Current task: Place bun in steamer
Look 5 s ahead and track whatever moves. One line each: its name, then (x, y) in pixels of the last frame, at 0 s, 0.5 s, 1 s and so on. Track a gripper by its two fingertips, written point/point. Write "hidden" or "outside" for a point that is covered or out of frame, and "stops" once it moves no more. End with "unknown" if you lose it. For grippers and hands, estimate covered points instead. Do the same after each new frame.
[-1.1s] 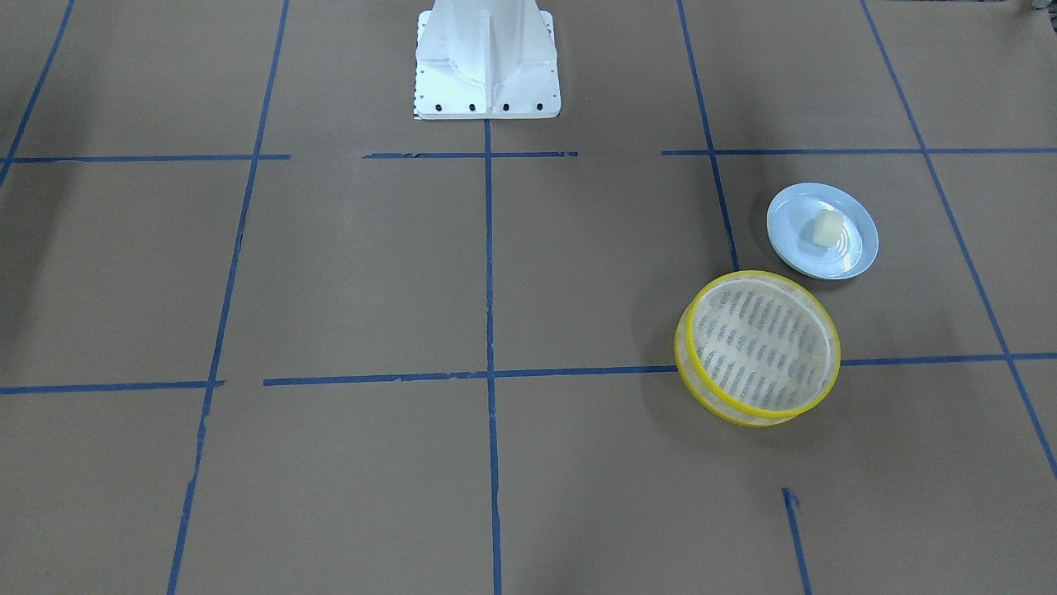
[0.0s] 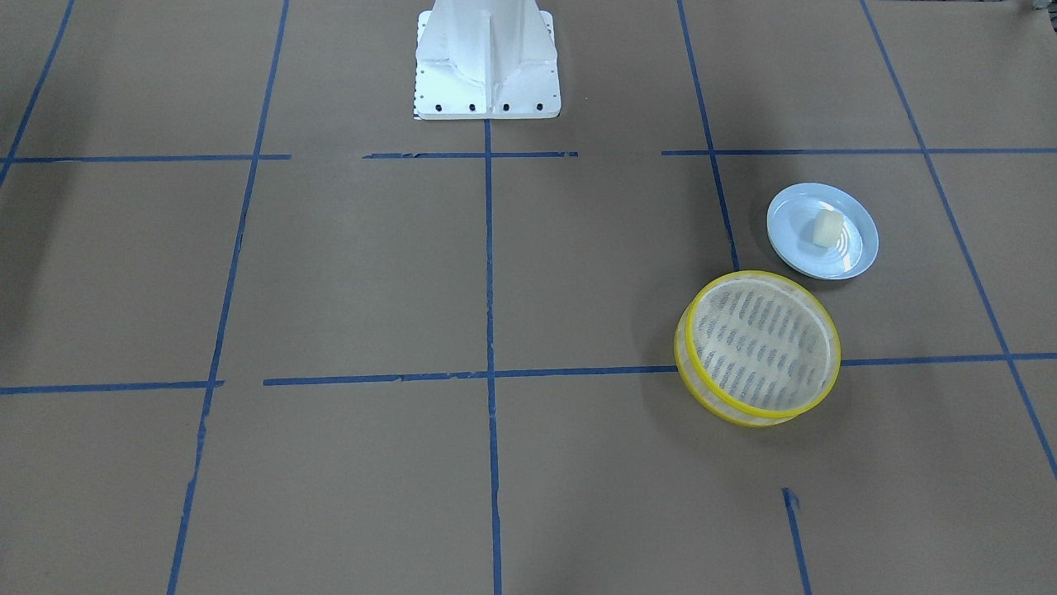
white bun: (826, 228) (826, 228) (826, 228) (825, 229) (824, 230) (823, 231) (824, 236) (827, 249) (827, 265) (793, 307) (770, 332)
robot's left gripper: outside (996, 229)/(941, 222) (892, 236)/(840, 228) (853, 234)/(801, 225) (846, 233)/(797, 226) (837, 233)/(800, 227) (823, 231)/(805, 228) (826, 233)/(810, 230) (817, 286)/(800, 284) (780, 324)/(764, 325) (762, 328)/(746, 328)

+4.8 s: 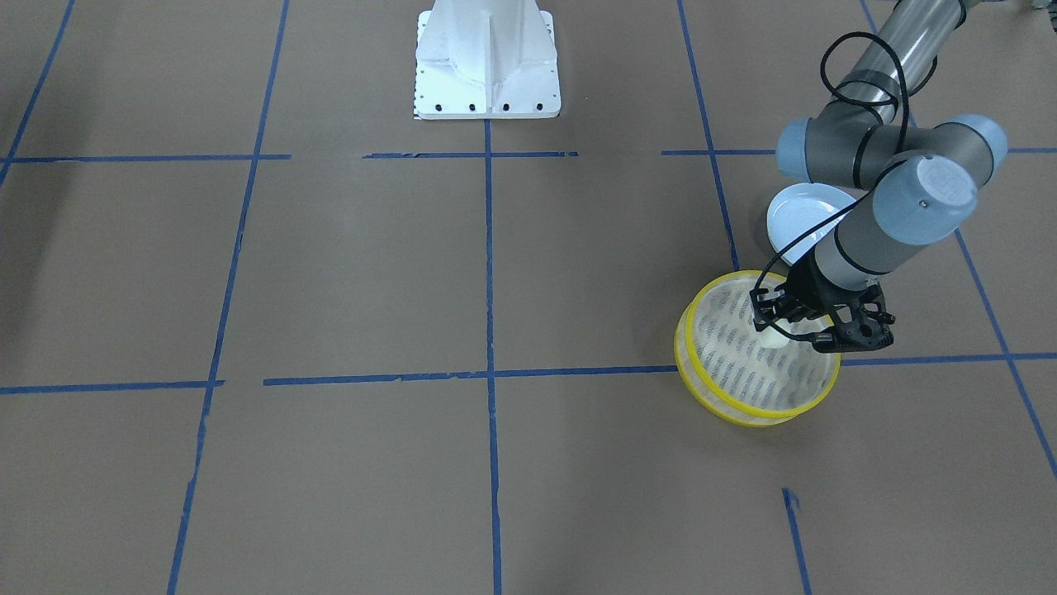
robot's left gripper: (767, 328)/(750, 328) (761, 327)/(742, 328) (763, 327)/(740, 328) (769, 326)/(736, 327) (861, 331)/(804, 332) (1035, 279)/(968, 275) outside outside outside stops

